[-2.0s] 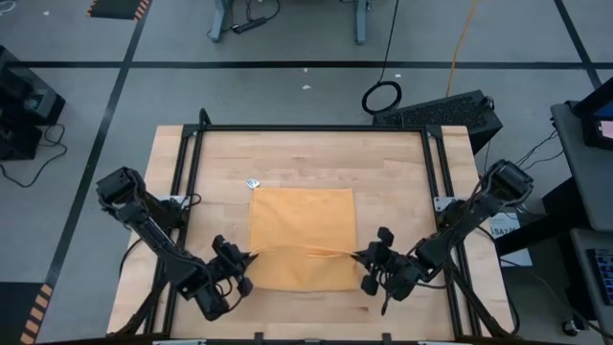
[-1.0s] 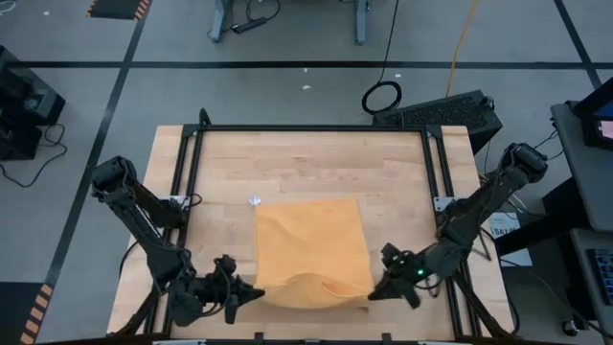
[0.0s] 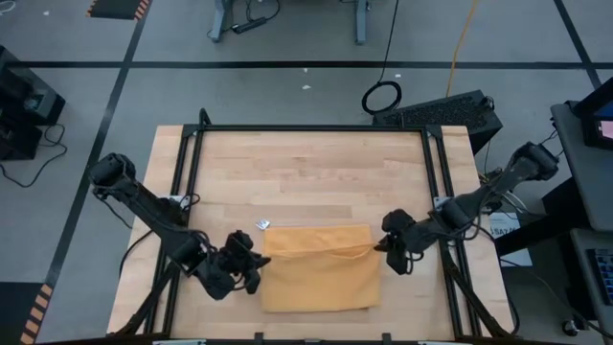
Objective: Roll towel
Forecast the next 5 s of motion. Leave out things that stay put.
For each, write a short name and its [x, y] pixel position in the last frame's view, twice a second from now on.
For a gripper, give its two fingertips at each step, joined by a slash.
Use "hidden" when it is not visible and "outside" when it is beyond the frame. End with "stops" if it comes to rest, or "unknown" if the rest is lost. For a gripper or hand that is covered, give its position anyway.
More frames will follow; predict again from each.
orange towel: [320, 269] [320, 267] [320, 266] [320, 265] [320, 264] [321, 262] [320, 261] [320, 261] [320, 258] [319, 255] [316, 253]
robot's left gripper: [270, 258]/[271, 258] [271, 254]/[271, 255] [274, 246]/[274, 246] [275, 242]/[276, 242] [273, 240]/[274, 240] [274, 233]/[275, 233] [275, 231]/[275, 232] [275, 231]/[275, 232] [276, 232]/[277, 232] [273, 225]/[274, 226] [269, 224]/[269, 224]
robot's right gripper: [375, 248]/[375, 248] [370, 238]/[370, 238] [367, 235]/[367, 235] [366, 231]/[366, 231] [364, 229]/[366, 226] [371, 232]/[375, 226] [366, 235]/[370, 231] [366, 227]/[368, 225] [367, 224]/[367, 224] [366, 220]/[367, 219] [364, 221]/[367, 219]

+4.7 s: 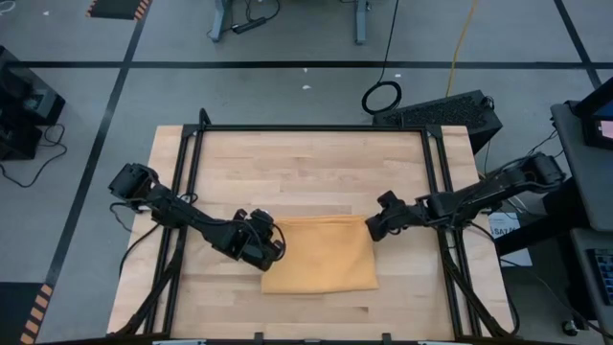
orange towel: [319, 254] [314, 252] [310, 250] stops
robot's left gripper: [273, 225]/[273, 225] [264, 219]/[267, 221] [243, 211]/[251, 218] [264, 239]/[268, 241] [258, 238]/[259, 239] [268, 261]/[269, 263] [260, 266]/[261, 267] [278, 273]/[279, 275] [287, 269]/[288, 270] [319, 216]/[320, 218] [320, 227]/[320, 229]
robot's right gripper: [365, 222]/[367, 221] [364, 220]/[367, 218] [366, 219]/[369, 217] [365, 222]/[368, 220] [355, 224]/[358, 222] [351, 230]/[353, 228] [350, 230]/[351, 228] [351, 239]/[351, 238] [349, 261]/[349, 261] [351, 264]/[351, 264] [350, 254]/[350, 254]

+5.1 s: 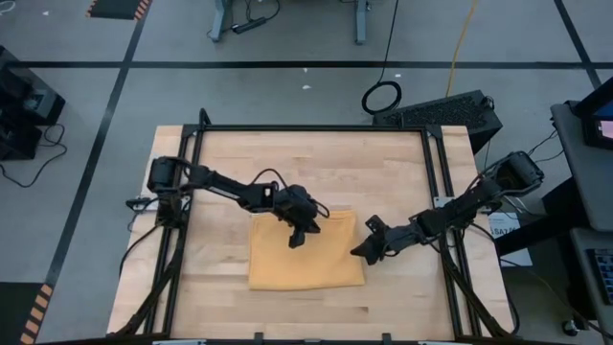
robot's left gripper: [319, 230]/[319, 232] [314, 223]/[314, 226] [319, 216]/[319, 219] [315, 215]/[315, 225] [316, 216]/[316, 218] [313, 213]/[313, 215] [319, 204]/[320, 213] [312, 228]/[312, 235] [310, 227]/[311, 232] [315, 224]/[315, 229] [302, 223]/[303, 228]
robot's right gripper: [351, 253]/[351, 253] [358, 252]/[358, 252] [350, 249]/[350, 249] [348, 250]/[348, 250] [353, 249]/[353, 249] [355, 254]/[355, 254] [352, 253]/[352, 253] [350, 250]/[350, 250] [353, 238]/[353, 238] [347, 224]/[347, 224] [348, 222]/[348, 222]

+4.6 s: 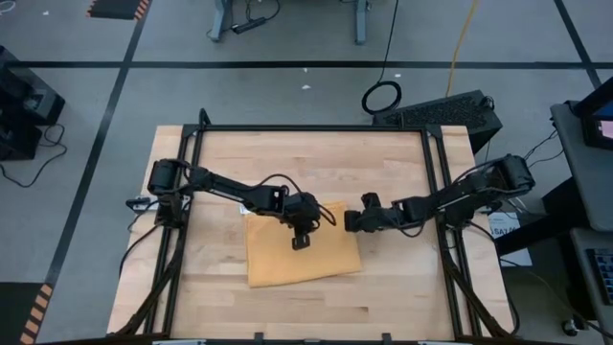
robot's left gripper: [313, 225]/[314, 230] [302, 223]/[303, 227] [295, 233]/[296, 238] [301, 237]/[303, 241] [302, 218]/[305, 222] [283, 230]/[287, 233] [279, 233]/[283, 234] [277, 223]/[281, 228] [275, 225]/[277, 228] [263, 241]/[264, 243] [258, 238]/[260, 239]
robot's right gripper: [346, 223]/[346, 223] [343, 221]/[343, 221] [347, 233]/[347, 233] [349, 229]/[349, 229] [352, 226]/[352, 226] [356, 207]/[356, 207] [357, 205]/[357, 204] [356, 209]/[356, 205] [351, 210]/[351, 203] [349, 216]/[349, 209] [341, 215]/[341, 211]

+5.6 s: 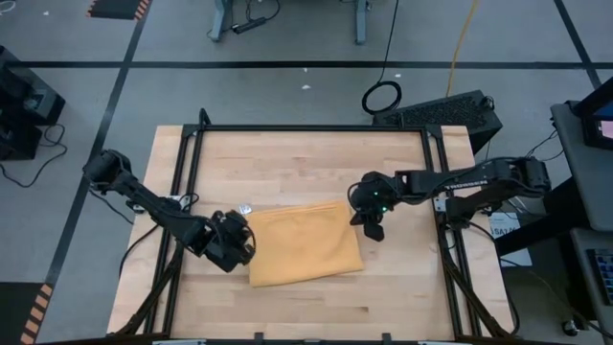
orange towel: [302, 243] [302, 243] [302, 243] [302, 243] [304, 245] [306, 245] [306, 245] [306, 245] [311, 246] [316, 246] [319, 247]
robot's left gripper: [250, 233]/[252, 235] [250, 235]/[252, 236] [245, 236]/[248, 236] [231, 220]/[246, 221] [245, 216]/[260, 217] [250, 219]/[261, 223] [247, 212]/[257, 221] [247, 217]/[258, 226] [258, 221]/[261, 223] [272, 219]/[273, 220] [275, 220]/[276, 220]
robot's right gripper: [350, 224]/[350, 224] [354, 208]/[354, 207] [345, 201]/[345, 201] [345, 198]/[345, 198] [343, 198]/[343, 197] [343, 199]/[343, 199] [343, 201]/[343, 200] [343, 201]/[343, 200] [343, 200]/[343, 200] [349, 215]/[349, 215] [367, 227]/[368, 227]

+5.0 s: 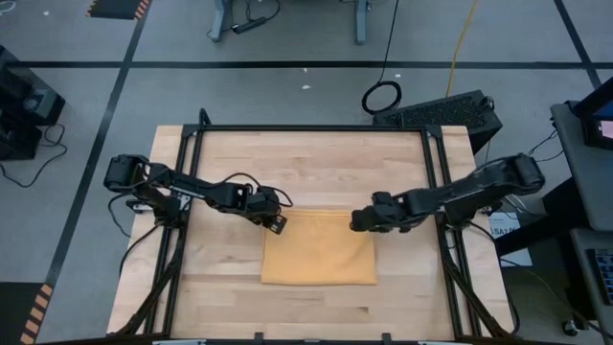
orange towel: [319, 247] [320, 246] [330, 240] [332, 237] [332, 237] [332, 237] [333, 233] [334, 225] [335, 216] [328, 212] [319, 210]
robot's left gripper: [275, 220]/[276, 220] [274, 227]/[275, 228] [287, 226]/[288, 226] [291, 219]/[292, 219] [292, 219]/[293, 219] [292, 218]/[293, 218] [294, 218]/[295, 218] [294, 217]/[295, 217] [295, 209]/[296, 209] [278, 185]/[279, 185] [272, 218]/[273, 218]
robot's right gripper: [367, 227]/[368, 227] [360, 214]/[361, 214] [352, 209]/[354, 208] [327, 260]/[332, 250] [298, 287]/[297, 271] [291, 277]/[289, 263] [293, 275]/[292, 262] [295, 275]/[295, 269] [300, 254]/[300, 253] [307, 217]/[307, 217] [321, 236]/[321, 236]

